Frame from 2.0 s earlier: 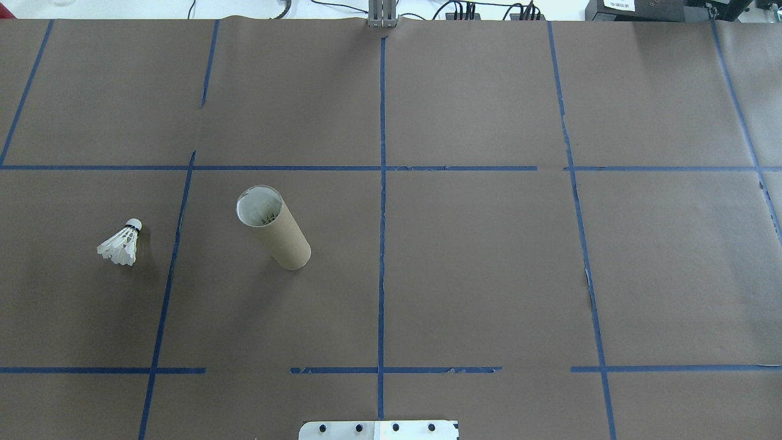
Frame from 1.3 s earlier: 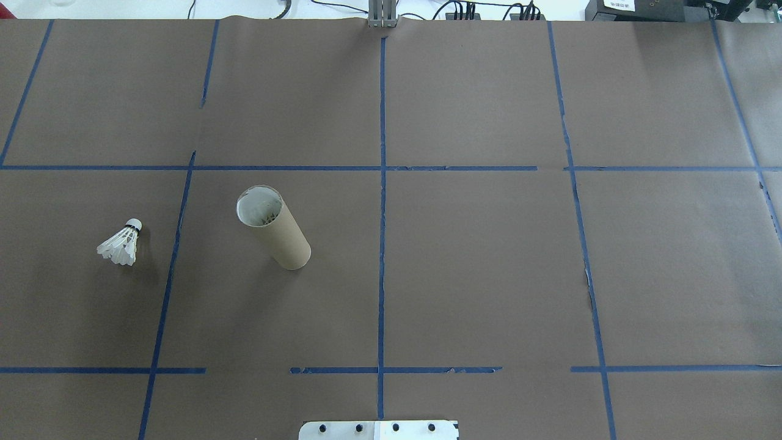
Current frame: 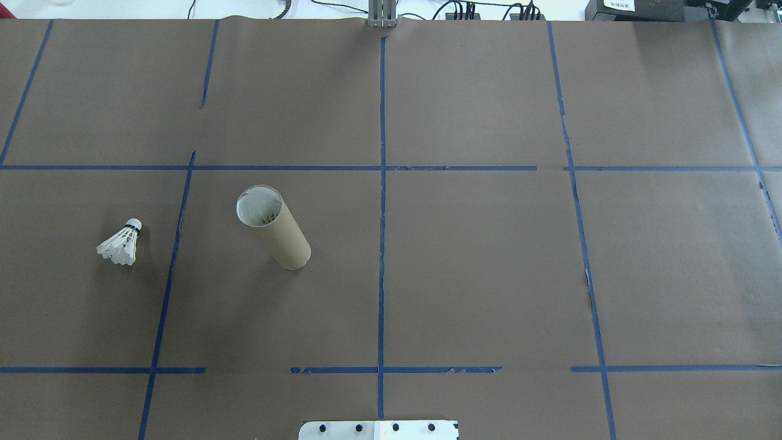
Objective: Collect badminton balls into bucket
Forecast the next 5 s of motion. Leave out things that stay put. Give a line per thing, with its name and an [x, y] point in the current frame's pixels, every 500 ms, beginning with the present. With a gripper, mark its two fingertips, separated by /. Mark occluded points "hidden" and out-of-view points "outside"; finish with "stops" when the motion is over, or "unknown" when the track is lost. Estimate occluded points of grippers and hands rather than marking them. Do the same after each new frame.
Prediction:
white shuttlecock: [121, 243] [121, 243] [121, 243] [121, 243] [121, 243] [122, 243] [123, 243] [119, 248] [99, 238] [72, 227] [68, 207]
black two-finger gripper: outside [41, 164]/[11, 200] [98, 200]/[75, 241] [120, 221]/[101, 264] [122, 228]/[110, 258] [121, 234]/[116, 249] [121, 238]/[119, 243] [120, 238]/[118, 243] [99, 229]/[96, 235] [70, 220]/[68, 228] [69, 202]/[67, 208]

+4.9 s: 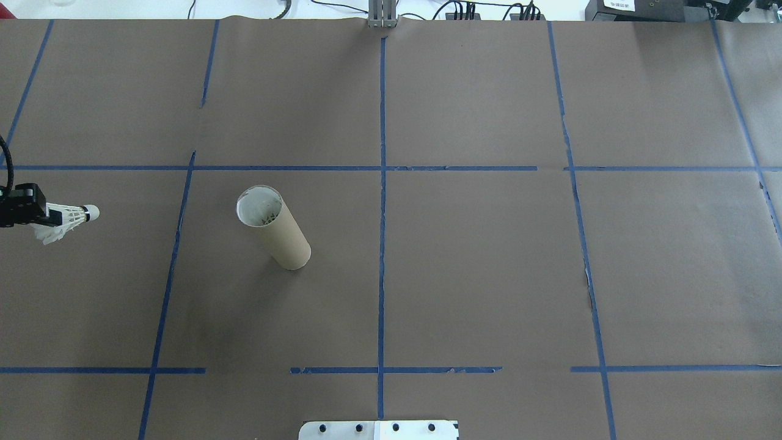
white shuttlecock: [62, 221] [80, 173] [117, 151] [174, 154] hidden hidden hidden [259, 207] stops
black two-finger gripper: [61, 216]/[60, 222] [90, 166]/[86, 171] [136, 144]/[130, 149] [194, 149]/[187, 152] [264, 176]/[257, 178] [267, 188]/[260, 190] [290, 186]/[241, 188] [269, 168]/[198, 169] [194, 126]/[127, 122] [145, 100]/[83, 93] outside

